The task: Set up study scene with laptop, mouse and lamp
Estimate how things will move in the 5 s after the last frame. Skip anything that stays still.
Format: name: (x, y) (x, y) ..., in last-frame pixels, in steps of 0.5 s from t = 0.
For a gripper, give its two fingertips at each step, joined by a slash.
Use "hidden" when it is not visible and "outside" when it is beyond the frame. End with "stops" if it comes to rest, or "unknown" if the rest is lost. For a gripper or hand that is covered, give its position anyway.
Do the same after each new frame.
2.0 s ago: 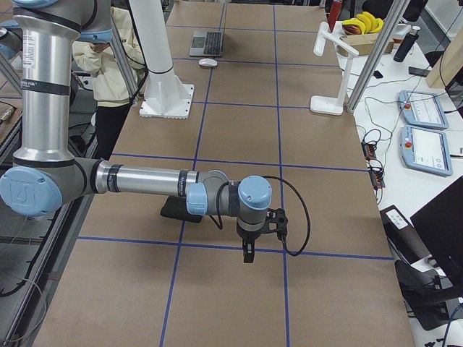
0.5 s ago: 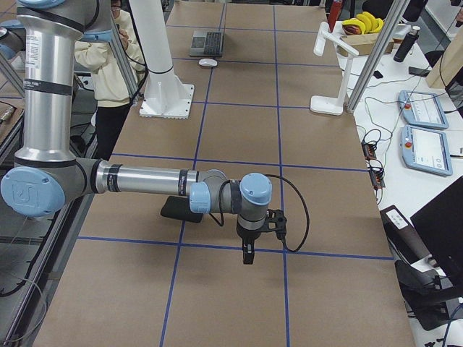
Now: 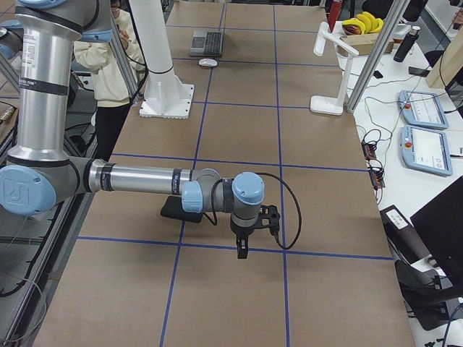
robot's left gripper: outside/(236, 2) (223, 1)/(235, 3) (222, 5)/(234, 7) (218, 7)/(230, 9) (217, 11)/(230, 13) (216, 17)/(228, 20) (215, 26)/(227, 28) (219, 30)/(222, 31) (218, 30)/(219, 30) (218, 30)/(219, 30) (225, 31)/(226, 31)
robot's right gripper: (240, 230)/(241, 255) (231, 228)/(232, 253) (232, 226)/(233, 251) (233, 225)/(234, 250) (233, 224)/(235, 248) (233, 223)/(235, 248) (233, 223)/(235, 248) (234, 224)/(236, 248) (234, 224)/(236, 248) (233, 224)/(235, 249) (225, 226)/(226, 251)

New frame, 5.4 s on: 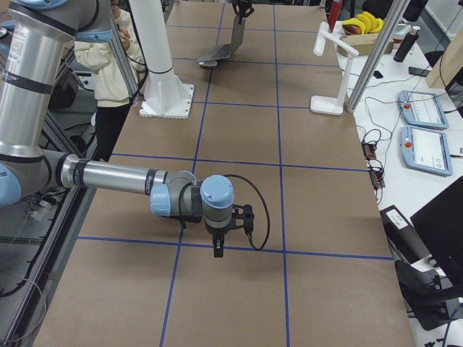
grey laptop: (226, 44) (236, 51) (246, 58) (256, 71) (267, 83) (275, 89) (284, 95) (286, 97) (289, 98) stops
robot's left gripper: (235, 31)/(236, 31) (246, 32)/(247, 33) (260, 36)/(261, 36) (271, 46)/(272, 46) (279, 63)/(280, 63) (284, 73)/(285, 73) (293, 81)/(294, 81) (298, 87)/(299, 87) (291, 82)/(300, 80) (278, 57)/(293, 53) (275, 32)/(288, 29)
robot's right gripper: (219, 228)/(219, 252) (214, 229)/(213, 254) (212, 230)/(212, 254) (211, 231)/(210, 256) (209, 231)/(208, 256) (208, 231)/(207, 256) (208, 231)/(207, 256) (208, 231)/(208, 256) (209, 231)/(209, 256) (213, 228)/(213, 253) (208, 230)/(205, 256)

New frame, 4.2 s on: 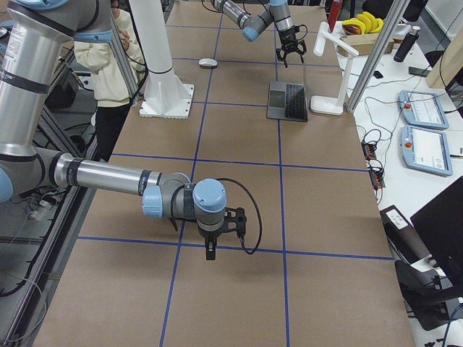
black mouse pad: (183, 209) (183, 209) (183, 209) (183, 209) (183, 209) (183, 209) (183, 209) (183, 209) (195, 196) (213, 178) (231, 159)
robot's left gripper: (285, 74)/(298, 71) (277, 45)/(291, 41) (273, 28)/(285, 26) (270, 26)/(280, 23) (269, 24)/(278, 21) (267, 23)/(276, 19) (267, 23)/(276, 19) (267, 23)/(276, 19) (266, 23)/(274, 20) (266, 25)/(272, 23) (267, 27)/(272, 26)
robot's right gripper: (211, 230)/(211, 255) (212, 228)/(212, 253) (204, 232)/(200, 257) (199, 217)/(194, 240) (192, 208)/(187, 230) (190, 205)/(186, 226) (192, 199)/(190, 220) (192, 202)/(190, 217) (195, 203)/(195, 203) (216, 181)/(216, 181) (240, 156)/(240, 156)

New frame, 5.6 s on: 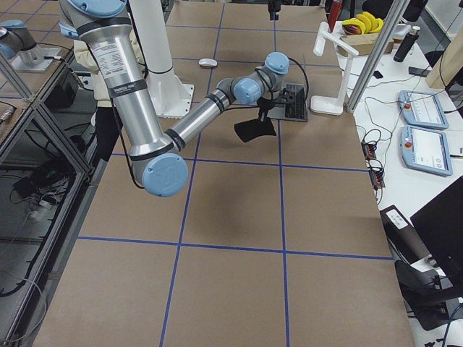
black mouse pad: (255, 129) (258, 118) (261, 123) (263, 135) stops
robot's left gripper: (268, 27)/(272, 28) (267, 27)/(272, 28) (267, 27)/(271, 28) (267, 28)/(271, 28) (266, 29)/(271, 30) (254, 41)/(257, 44) (234, 55)/(236, 60) (215, 61)/(215, 68) (206, 62)/(205, 70) stops
robot's right gripper: (260, 123)/(260, 124) (262, 109)/(262, 110) (267, 105)/(266, 105) (269, 101)/(268, 108) (270, 98)/(268, 110) (263, 109)/(261, 121) (251, 126)/(251, 139) (247, 135)/(248, 149) stops

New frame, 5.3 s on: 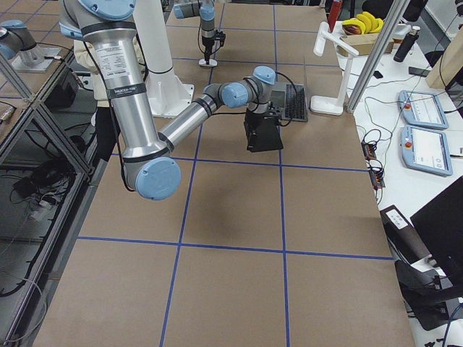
white computer mouse: (208, 63) (208, 62) (208, 62) (208, 62) (219, 66) (230, 70) (239, 80) (248, 94) (256, 108) (256, 119) (256, 125)
robot's left gripper: (207, 60)/(204, 69) (207, 61)/(204, 70) (207, 63)/(205, 70) (206, 64)/(205, 70) (216, 67)/(215, 72) (228, 73)/(227, 77) (236, 81)/(236, 85) (245, 95)/(246, 99) (254, 111)/(256, 116) (252, 122)/(254, 127) (248, 122)/(250, 129)
robot's right gripper: (248, 137)/(249, 150) (248, 137)/(249, 150) (248, 137)/(249, 150) (248, 137)/(249, 150) (249, 137)/(250, 151) (255, 147)/(258, 161) (263, 168)/(269, 184) (262, 190)/(270, 208) (264, 195)/(271, 214) (267, 194)/(274, 213) (268, 194)/(275, 213)

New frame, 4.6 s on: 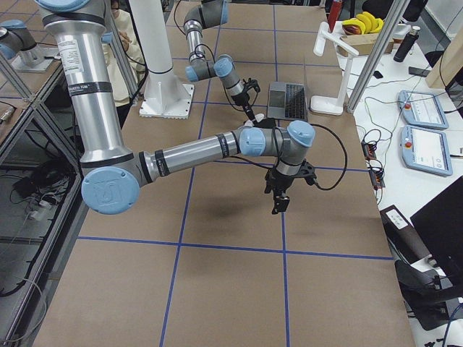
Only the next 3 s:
robot's left gripper: (251, 123)/(253, 128) (248, 120)/(250, 128) (250, 94)/(250, 103) (264, 62)/(265, 72) (277, 33)/(277, 41) (279, 10)/(278, 17) outside/(276, 3)
robot's right gripper: (267, 194)/(274, 213) (269, 194)/(276, 214) (272, 193)/(277, 213) (275, 196)/(278, 218) (276, 209)/(279, 233) (277, 228)/(281, 253) (274, 232)/(277, 258)

